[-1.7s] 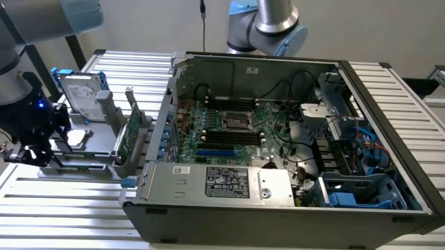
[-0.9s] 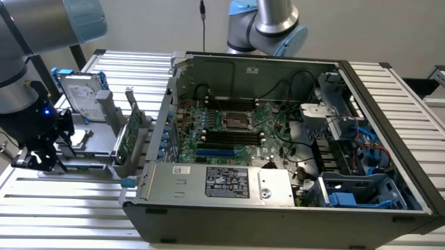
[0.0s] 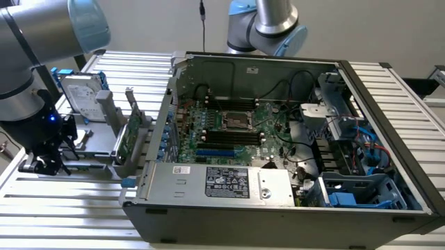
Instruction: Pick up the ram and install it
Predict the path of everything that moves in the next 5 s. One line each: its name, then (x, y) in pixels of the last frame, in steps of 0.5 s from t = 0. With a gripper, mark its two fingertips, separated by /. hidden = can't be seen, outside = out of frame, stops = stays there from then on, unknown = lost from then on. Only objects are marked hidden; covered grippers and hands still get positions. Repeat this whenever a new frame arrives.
gripper: (73, 162)/(65, 176) (75, 163)/(67, 177) (75, 161)/(68, 175) (75, 162)/(69, 176) (75, 162)/(69, 176) (74, 165)/(70, 174) (73, 166)/(70, 173) (73, 166)/(70, 173) (73, 166)/(70, 173) (73, 169)/(72, 170) (73, 169)/(73, 170)

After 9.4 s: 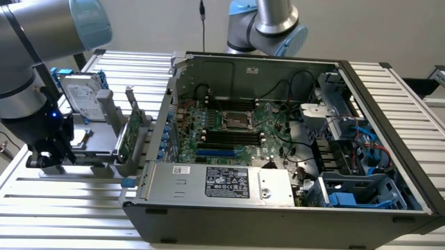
green RAM stick: (70, 161) (67, 157) (65, 152) (63, 147) (68, 138) (73, 130) (77, 121) (82, 113) (91, 106) (100, 102) (114, 101)
gripper: (71, 164)/(70, 165) (68, 160)/(67, 161) (63, 153)/(63, 155) (62, 146)/(61, 148) (65, 139)/(64, 140) (70, 131)/(70, 132) (77, 122)/(76, 124) (83, 113)/(83, 114) (91, 104)/(90, 105) (101, 99)/(100, 100) (114, 98)/(113, 99)

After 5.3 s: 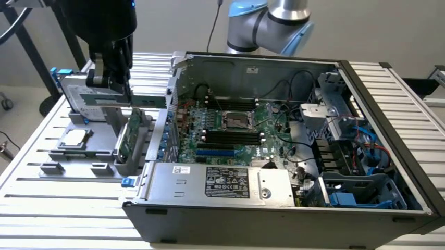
green RAM stick: (123, 101) (138, 100) (153, 100) (167, 100) (181, 101) (194, 101) (203, 97) (211, 92) (219, 88) (226, 89) (231, 91)
gripper: (123, 97)/(122, 99) (137, 97)/(136, 98) (151, 96)/(151, 97) (165, 96)/(165, 97) (179, 97)/(179, 98) (193, 98)/(193, 100) (204, 96)/(204, 98) (210, 91)/(210, 92) (217, 86)/(217, 87) (228, 86)/(228, 87) (233, 89)/(233, 90)

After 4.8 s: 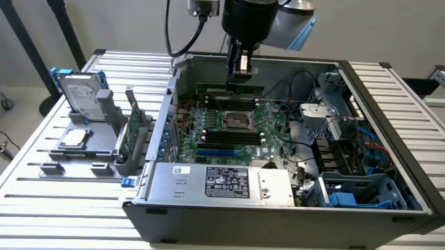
green RAM stick: (229, 90) (232, 93) (235, 95) (237, 96) (239, 97) (239, 98) stops
gripper: (231, 88)/(231, 89) (234, 91)/(234, 93) (236, 94)/(236, 95) (238, 95)/(238, 96) (240, 96)/(240, 97) (240, 96)/(240, 97) (239, 97)/(239, 98) stops

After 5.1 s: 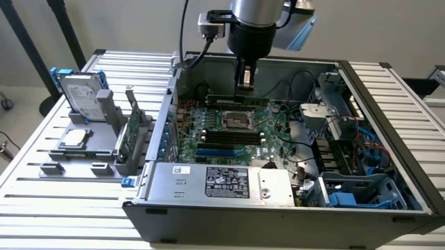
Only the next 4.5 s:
green RAM stick: (238, 101) (237, 104) (237, 107) (236, 110) (236, 115) (235, 120) (235, 123) (234, 126) (234, 128) (233, 131)
gripper: (239, 100)/(239, 101) (238, 103)/(238, 104) (238, 106)/(238, 107) (237, 109)/(237, 110) (236, 113)/(236, 114) (236, 119)/(236, 120) (236, 123)/(236, 124) (235, 126)/(235, 127) (235, 129)/(235, 130) (235, 131)/(235, 133)

